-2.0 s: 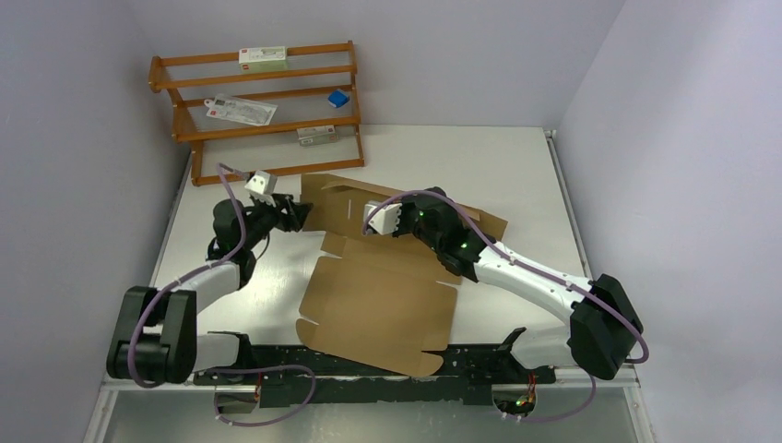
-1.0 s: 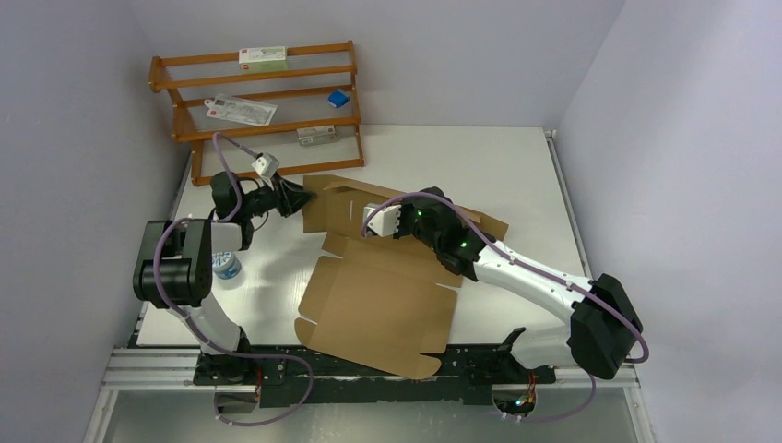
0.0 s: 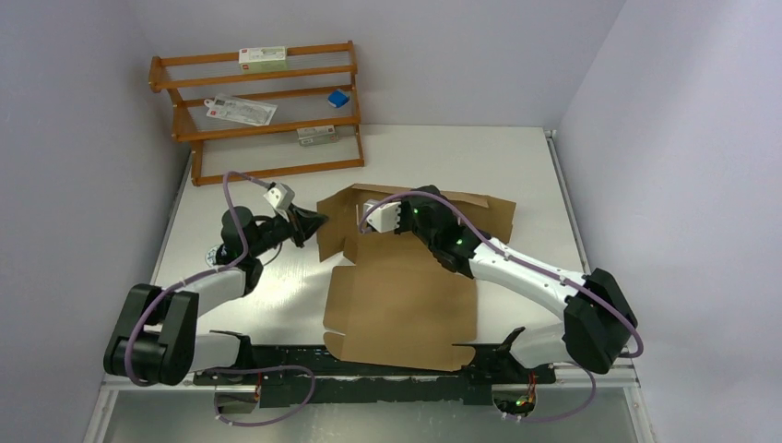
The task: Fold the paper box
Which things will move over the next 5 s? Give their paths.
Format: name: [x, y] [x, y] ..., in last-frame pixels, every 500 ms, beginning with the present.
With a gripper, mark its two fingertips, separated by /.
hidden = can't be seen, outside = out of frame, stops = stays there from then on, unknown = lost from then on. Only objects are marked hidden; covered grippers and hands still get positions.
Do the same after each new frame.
brown cardboard box: [407, 273] [408, 272] [408, 277] [402, 281] [391, 273] [389, 269] [388, 270] stops
robot's left gripper: [328, 217]/[328, 218] [333, 224]/[334, 225] [340, 237]/[341, 237] [342, 239]/[343, 239] [335, 226]/[337, 226] [335, 232]/[342, 236] [318, 213]/[333, 221] [304, 205]/[317, 212] [312, 218]/[329, 230] [329, 227]/[344, 239] [329, 219]/[343, 228]
robot's right gripper: [410, 191]/[410, 191] [407, 191]/[407, 191] [407, 202]/[407, 202] [407, 216]/[407, 215] [393, 209]/[393, 209] [391, 211]/[391, 211] [390, 212]/[390, 211] stops

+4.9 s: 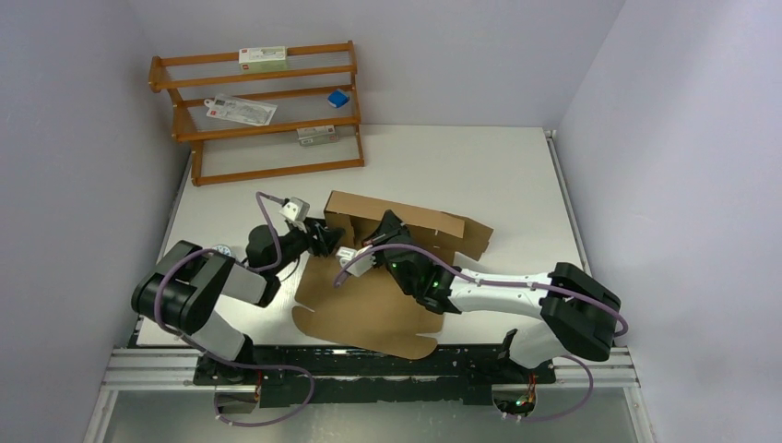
brown cardboard box: [384, 272] [381, 271] [378, 271] [375, 272] [371, 273] [371, 273] [371, 274] [368, 274] stops
robot's left gripper: [329, 221]/[344, 230] [330, 215]/[342, 220] [328, 213]/[339, 215] [321, 218]/[334, 218] [313, 221]/[331, 219] [307, 216]/[331, 214] [310, 214]/[329, 213] [306, 214]/[323, 212] [302, 213]/[322, 209] [290, 213]/[316, 208] [288, 219]/[316, 215]
robot's right gripper: [385, 213]/[385, 213] [383, 214]/[383, 214] [382, 214]/[382, 213] [378, 215]/[378, 215] [376, 217]/[375, 217] [374, 219]/[374, 219] [373, 220]/[373, 220] [371, 221]/[371, 220] [370, 220]/[370, 220] [370, 234]/[369, 219] [373, 243]/[376, 217]

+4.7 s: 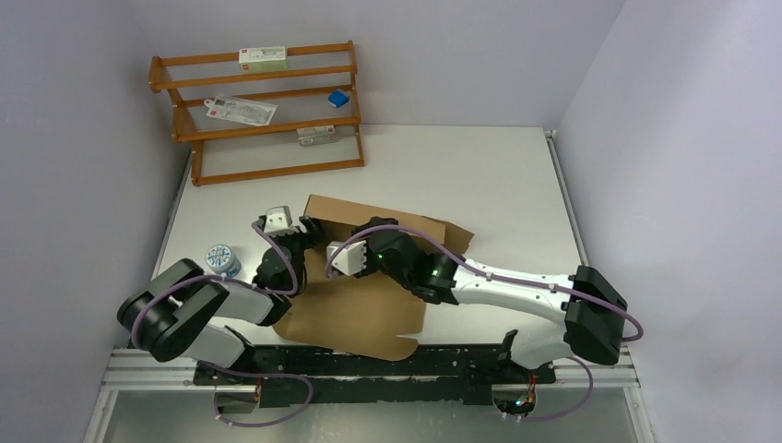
robot's left gripper: [288, 213]/[315, 208] [285, 223]/[315, 218] [277, 232]/[309, 227] [288, 232]/[318, 232] [299, 232]/[327, 234] [308, 227]/[334, 232] [304, 230]/[330, 233] stops
robot's right gripper: [372, 240]/[372, 218] [374, 240]/[382, 210] [399, 231]/[426, 206] [423, 228]/[448, 214] [422, 228]/[429, 225] [412, 233]/[417, 231] [403, 230]/[418, 223] [413, 246]/[438, 239] [422, 255]/[443, 256] [417, 256]/[431, 257] [415, 252]/[418, 251]

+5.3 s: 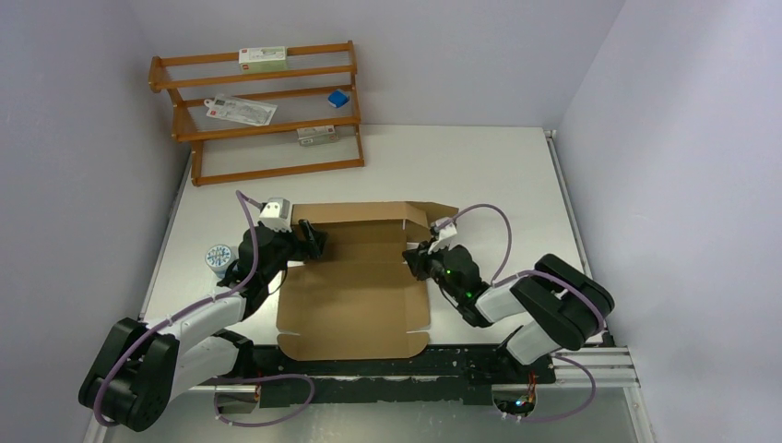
brown cardboard box: [357, 278] [357, 278] [357, 278] [357, 278] [358, 278] [356, 278] [353, 279] [350, 279] [361, 277] [376, 277] [367, 277]
robot's right gripper: [403, 252]/[406, 251] [394, 254]/[402, 249] [401, 241]/[419, 229] [426, 211]/[451, 199] [422, 213]/[445, 199] [417, 213]/[431, 202] [420, 213]/[423, 211] stops

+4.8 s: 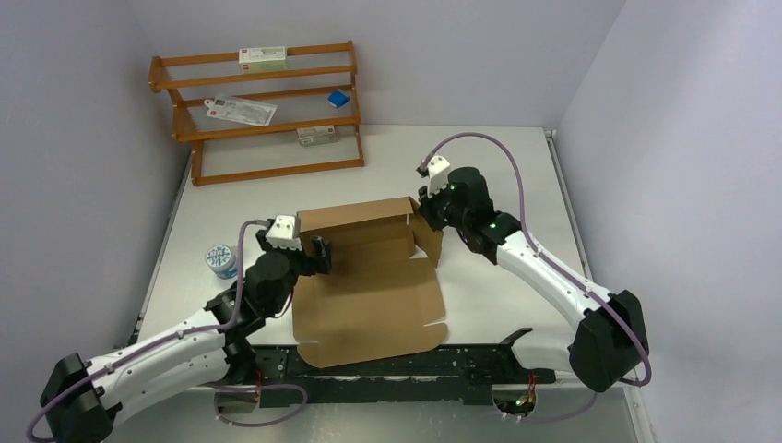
brown cardboard box: [368, 280] [366, 272] [365, 267] [361, 268] [358, 269] [355, 269] [354, 269] [352, 270] [348, 270] stops
robot's left gripper: [295, 236]/[330, 240] [286, 230]/[322, 230] [332, 187]/[368, 195] [372, 182]/[403, 196] [375, 185]/[404, 199] [375, 186]/[403, 199] stops
robot's right gripper: [419, 210]/[420, 209] [422, 202]/[423, 201] [417, 198]/[419, 197] [414, 202]/[416, 201] [409, 206]/[413, 204] [412, 210]/[420, 206] [404, 225]/[411, 221] [417, 213]/[431, 207] [403, 232]/[412, 227] [393, 239]/[404, 229] [423, 214]/[442, 205]

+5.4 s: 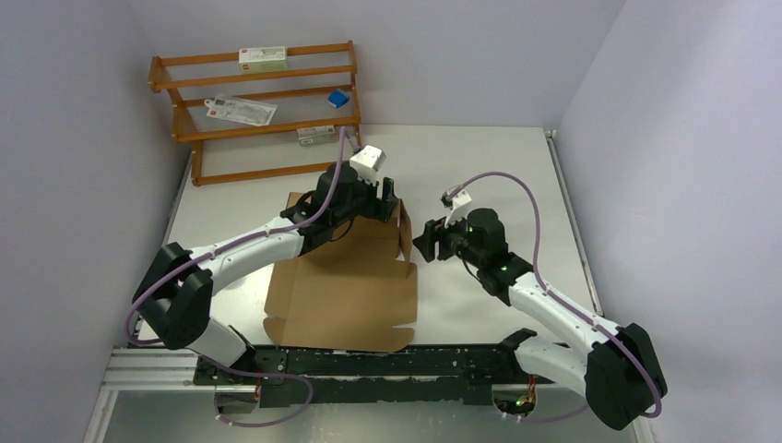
brown cardboard box: [343, 272] [329, 277] [325, 279] [322, 284] [325, 286] [334, 281] [342, 277] [350, 274] [354, 278] [359, 283] [361, 285]
robot's left gripper: [373, 189]/[397, 200] [341, 183]/[373, 192] [266, 197]/[301, 190] [268, 204]/[300, 194] [280, 206]/[311, 198] [281, 204]/[310, 196] [288, 205]/[316, 199] [292, 211]/[319, 207] [282, 198]/[315, 197] [326, 196]/[352, 199] [357, 195]/[378, 198]
robot's right gripper: [414, 240]/[431, 231] [403, 245]/[419, 233] [398, 252]/[412, 238] [389, 260]/[402, 244] [380, 259]/[397, 239] [371, 253]/[391, 232] [379, 237]/[396, 225] [392, 224]/[401, 219] [390, 220]/[392, 218] stops

